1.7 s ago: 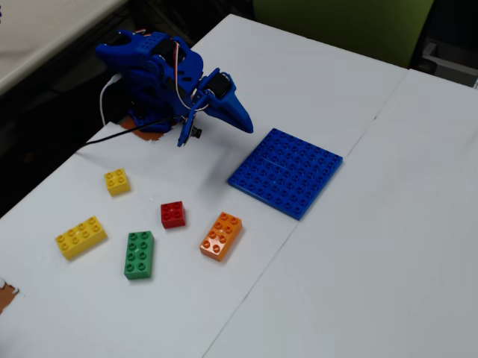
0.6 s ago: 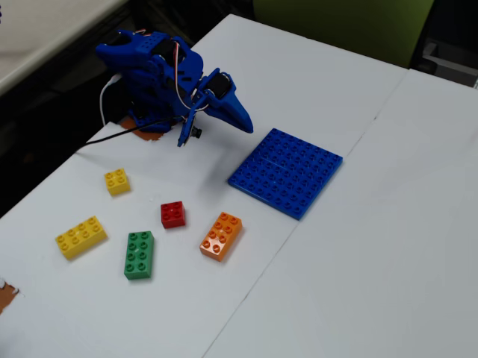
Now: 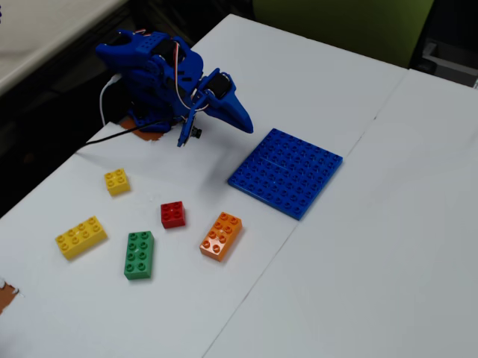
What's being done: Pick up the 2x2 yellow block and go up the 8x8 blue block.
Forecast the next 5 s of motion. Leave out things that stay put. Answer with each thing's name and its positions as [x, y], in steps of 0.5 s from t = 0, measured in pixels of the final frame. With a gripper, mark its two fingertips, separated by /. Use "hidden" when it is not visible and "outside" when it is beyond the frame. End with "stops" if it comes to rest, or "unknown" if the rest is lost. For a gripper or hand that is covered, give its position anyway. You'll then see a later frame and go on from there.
blue gripper: [251, 133]/[252, 130] [218, 132]/[223, 129] [185, 132]/[193, 127] [150, 134]/[164, 129] [114, 139]/[136, 134] [97, 152]/[125, 147] [95, 171]/[123, 162] [97, 180]/[125, 170] [101, 184]/[128, 173] [105, 187]/[130, 176] [107, 188]/[131, 178]

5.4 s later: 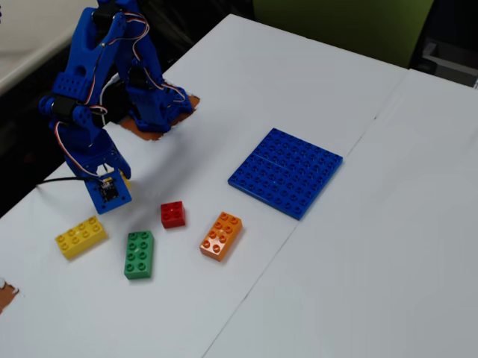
2x2 yellow block: [118, 181] hidden [158, 142] [212, 133] [260, 130] [283, 133] [285, 128] [286, 127] [285, 129] [284, 132] [283, 134]
blue gripper: [108, 188]/[130, 178] [111, 172]/[134, 163] [146, 151]/[168, 139] [201, 144]/[222, 127] [250, 142]/[268, 124] [274, 144]/[290, 127] [277, 139]/[292, 122] [278, 138]/[293, 121] [277, 140]/[292, 123] [275, 143]/[291, 126] [274, 145]/[290, 128]

